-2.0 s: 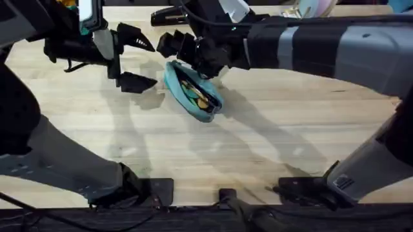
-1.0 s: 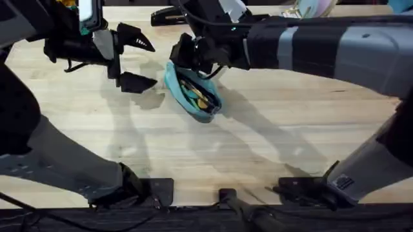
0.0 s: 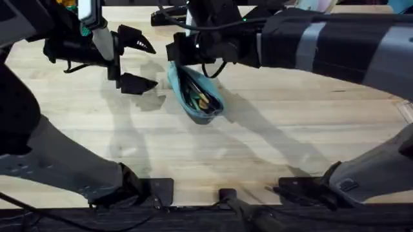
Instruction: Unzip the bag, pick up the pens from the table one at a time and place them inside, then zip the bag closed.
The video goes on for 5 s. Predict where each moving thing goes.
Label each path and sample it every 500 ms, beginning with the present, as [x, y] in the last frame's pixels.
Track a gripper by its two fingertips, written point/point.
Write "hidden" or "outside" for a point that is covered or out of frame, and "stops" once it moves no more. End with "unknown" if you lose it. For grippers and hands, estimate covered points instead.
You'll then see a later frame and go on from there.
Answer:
robot's left gripper: [156, 53]/[159, 81] [171, 47]/[173, 77] [180, 57]/[180, 78] [181, 68]/[181, 68] stops
robot's right gripper: [175, 56]/[175, 56] [174, 57]/[174, 57] [174, 57]/[174, 57] [178, 62]/[179, 62] [198, 66]/[198, 66] [216, 77]/[216, 77] [232, 70]/[232, 70] [212, 64]/[243, 63] [209, 48]/[239, 62] [209, 48]/[239, 62] [208, 53]/[238, 65]

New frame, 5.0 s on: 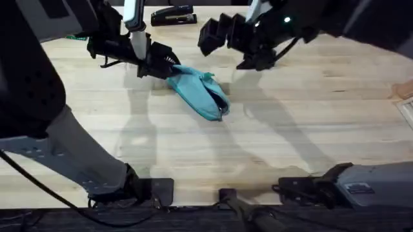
robot's left gripper: [182, 68]/[182, 69] [182, 55]/[182, 80] [182, 54]/[182, 80] [182, 54]/[182, 81] [180, 51]/[181, 78] [162, 53]/[165, 80] [162, 52]/[165, 80] [162, 52]/[165, 80] [162, 53]/[165, 80] [168, 50]/[171, 78] [182, 55]/[181, 83]
robot's right gripper: [208, 53]/[238, 65] [195, 60]/[224, 71] [195, 60]/[224, 71] [195, 60]/[224, 71] [191, 60]/[219, 78] [193, 65]/[215, 86] [200, 70]/[209, 80] [203, 75]/[207, 79] [202, 75]/[203, 75] [202, 65]/[202, 65] [202, 65]/[202, 65]

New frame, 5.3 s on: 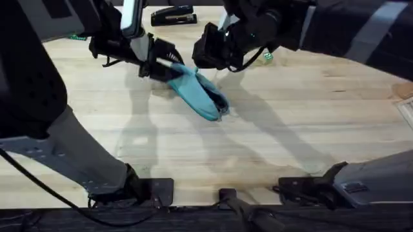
robot's left gripper: [185, 67]/[185, 72] [185, 70]/[185, 70] [185, 70]/[185, 70] [185, 70]/[185, 70] [185, 70]/[185, 70] [186, 57]/[184, 84] [179, 55]/[177, 83] stops
robot's right gripper: [201, 63]/[201, 63] [211, 77]/[211, 77] [223, 90]/[223, 90] [204, 80]/[232, 72] [198, 59]/[228, 76] [199, 56]/[227, 78] [199, 59]/[223, 83] [191, 63]/[214, 86] [196, 71]/[209, 85] [206, 76]/[206, 77] [206, 72]/[206, 72]

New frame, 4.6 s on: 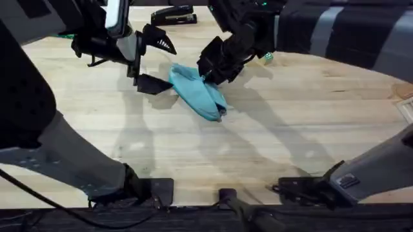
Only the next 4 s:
teal zippered pencil bag: [197, 92] [200, 90] [202, 90] [203, 91] [206, 92] [215, 91] [216, 91] [214, 91] [208, 90]
robot's left gripper: [176, 54]/[175, 83] [177, 53]/[176, 82] [186, 52]/[183, 82] [190, 64]/[190, 65] [195, 66]/[195, 66] [197, 67]/[197, 67] [197, 67]/[197, 67] [194, 66]/[194, 66] [191, 57]/[190, 74]
robot's right gripper: [206, 76]/[206, 76] [206, 70]/[206, 70] [208, 70]/[208, 70] [207, 71]/[207, 71] [217, 73]/[217, 74] [237, 87]/[237, 87] [253, 94]/[253, 94] [241, 106]/[260, 105] [229, 79]/[262, 79]

